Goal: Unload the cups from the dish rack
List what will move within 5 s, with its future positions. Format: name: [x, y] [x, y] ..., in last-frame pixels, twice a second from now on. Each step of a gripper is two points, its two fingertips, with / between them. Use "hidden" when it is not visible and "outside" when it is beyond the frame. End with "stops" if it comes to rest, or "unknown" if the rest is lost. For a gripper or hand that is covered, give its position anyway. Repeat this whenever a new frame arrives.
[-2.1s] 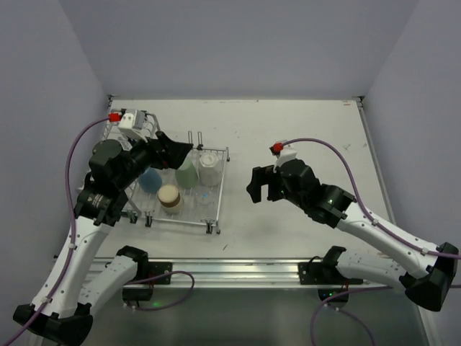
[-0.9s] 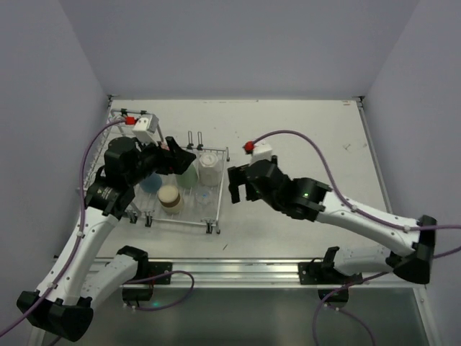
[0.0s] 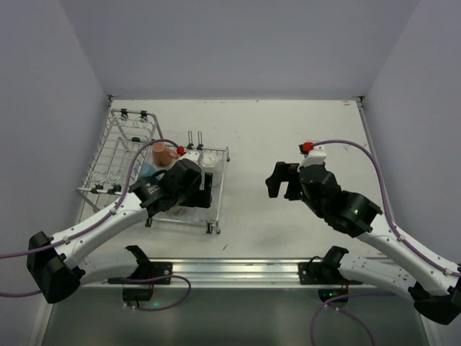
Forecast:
clear drinking glass: [206, 199] [206, 199] [206, 199] [206, 199] [207, 190] [219, 180] [227, 181] [228, 180] [237, 179] [246, 180] [272, 142]
robot's left gripper: [187, 197]/[210, 199] [192, 196]/[215, 199] [194, 193]/[217, 195] [196, 193]/[214, 195] [190, 189]/[210, 190] [203, 167]/[218, 172] [216, 172]/[227, 181] [212, 171]/[223, 181] [224, 170]/[234, 180] [229, 169]/[240, 184] [196, 143]/[223, 145]
robot's right gripper: [267, 180]/[294, 178] [267, 182]/[294, 180] [268, 182]/[294, 180] [269, 183]/[295, 181] [263, 185]/[289, 183] [242, 183]/[259, 179] [248, 182]/[251, 176] [259, 185]/[260, 179] [254, 190]/[249, 183] [255, 186]/[255, 185] [273, 143]/[273, 143]

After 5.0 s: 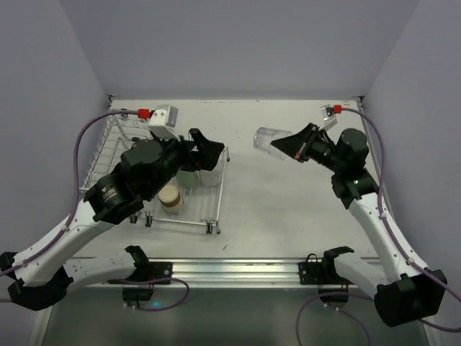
clear drinking glass: [272, 142] [297, 139] [312, 149] [322, 156] stops
white faceted mug: [210, 169] [210, 169] [210, 169] [210, 169] [210, 169] [210, 169] [210, 169] [210, 169] [209, 161] [213, 159] [228, 188]
robot's left gripper: [196, 143]/[223, 145] [195, 155]/[224, 158] [191, 152]/[220, 155] [186, 151]/[214, 153] [191, 155]/[218, 158] [194, 158]/[220, 162] [195, 161]/[220, 163] [200, 164]/[219, 166] [196, 160]/[217, 162] [197, 147]/[217, 154] [222, 179]/[226, 197]
robot's right gripper: [273, 143]/[273, 143] [311, 152]/[312, 152] [314, 154]/[315, 155] [311, 153]/[317, 154] [308, 142]/[329, 146] [306, 140]/[330, 144] [305, 147]/[328, 151] [304, 148]/[327, 153] [298, 147]/[321, 151] [279, 147]/[298, 148] [263, 165]/[264, 157]

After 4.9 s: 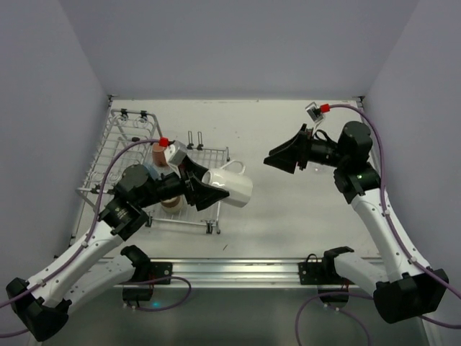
white faceted mug: [228, 186] [229, 193] [230, 193] [232, 193] [232, 193] [232, 193] [237, 194] [278, 185] [319, 186] [333, 183] [334, 184]
robot's left gripper: [220, 175]/[228, 191] [225, 179]/[223, 202] [226, 178]/[225, 201] [228, 178]/[227, 202] [228, 178]/[227, 201] [228, 179]/[227, 202] [222, 165]/[228, 189] [186, 158]/[210, 161] [192, 163]/[216, 165] [193, 165]/[218, 165] [190, 161]/[215, 161]
robot's right gripper: [264, 160]/[269, 153] [260, 173]/[256, 164] [255, 177]/[248, 167] [236, 170]/[232, 165] [228, 167]/[226, 163] [227, 167]/[226, 166] [228, 171]/[228, 169] [273, 152]/[276, 152] [325, 169]/[328, 170] [341, 172]/[344, 174] [338, 177]/[340, 179]

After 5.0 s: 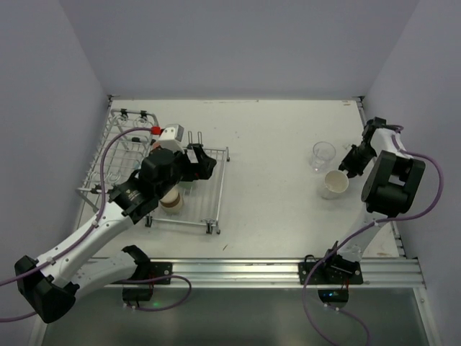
green cup: [187, 174] [187, 174] [187, 174] [187, 174] [187, 174] [187, 174] [187, 172] [212, 143] [229, 150] [235, 158] [239, 155]
robot's left gripper: [190, 161]/[214, 161] [194, 163]/[218, 164] [192, 161]/[217, 162] [177, 152]/[204, 150] [169, 165]/[196, 163] [171, 169]/[196, 168] [174, 168]/[193, 168] [199, 138]/[218, 141] [220, 147]/[233, 156] [224, 147]/[235, 158] [230, 152]/[238, 165]
robot's right gripper: [338, 177]/[341, 179] [339, 177]/[342, 179] [335, 167]/[349, 179] [341, 141]/[360, 153] [312, 159]/[333, 164] [306, 164]/[327, 167] [301, 169]/[321, 172] [271, 164]/[278, 169] [262, 151]/[259, 157] [257, 148]/[253, 155] [248, 147]/[248, 147]

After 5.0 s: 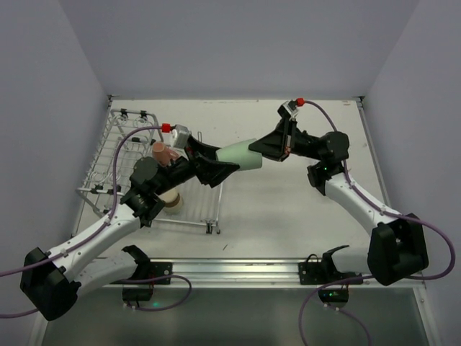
green cup: [239, 155] [245, 152] [282, 144] [291, 155] [298, 164] [296, 161] stops
cream cup with brown band: [171, 199] [171, 199] [171, 199] [171, 199] [171, 199] [171, 199] [171, 199] [171, 199] [172, 198] [184, 185] [214, 161]
robot's left gripper: [231, 152]/[239, 165] [199, 141]/[219, 151] [167, 156]/[195, 153] [165, 160]/[193, 157] [162, 169]/[190, 165] [160, 178]/[188, 174] [156, 188]/[184, 183] [153, 196]/[181, 192] [156, 198]/[181, 195] [163, 185]/[184, 183] [200, 156]/[218, 160]
robot's right gripper: [249, 147]/[248, 147] [254, 146]/[254, 146] [277, 138]/[277, 138] [287, 157]/[288, 157] [288, 160]/[289, 160] [286, 157]/[287, 157] [281, 151]/[295, 151] [285, 141]/[301, 142] [288, 152]/[305, 153] [287, 154]/[304, 154] [252, 156]/[260, 159]

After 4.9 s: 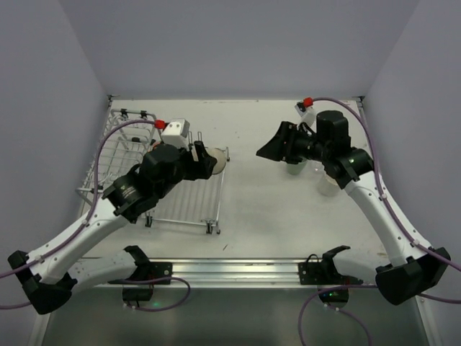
cream cup with brown band: [211, 160] [224, 162] [229, 164] [227, 165] [233, 165] [244, 161] [274, 167] [306, 188] [309, 199] stops
robot's left gripper: [195, 158]/[215, 159] [218, 159]/[231, 171] [221, 156]/[232, 170] [216, 156]/[227, 172] [223, 157]/[234, 172] [229, 157]/[241, 174] [188, 146]/[213, 150] [186, 158]/[212, 159] [183, 157]/[209, 159] [180, 153]/[208, 154] [149, 147]/[180, 143]
robot's right gripper: [258, 152]/[269, 154] [248, 159]/[249, 165] [250, 156]/[249, 163] [252, 157]/[251, 163] [253, 152]/[251, 157] [241, 156]/[241, 157] [272, 153]/[272, 153] [302, 186]/[303, 187] [297, 196]/[299, 197] [287, 180]/[304, 181] [236, 148]/[252, 145]

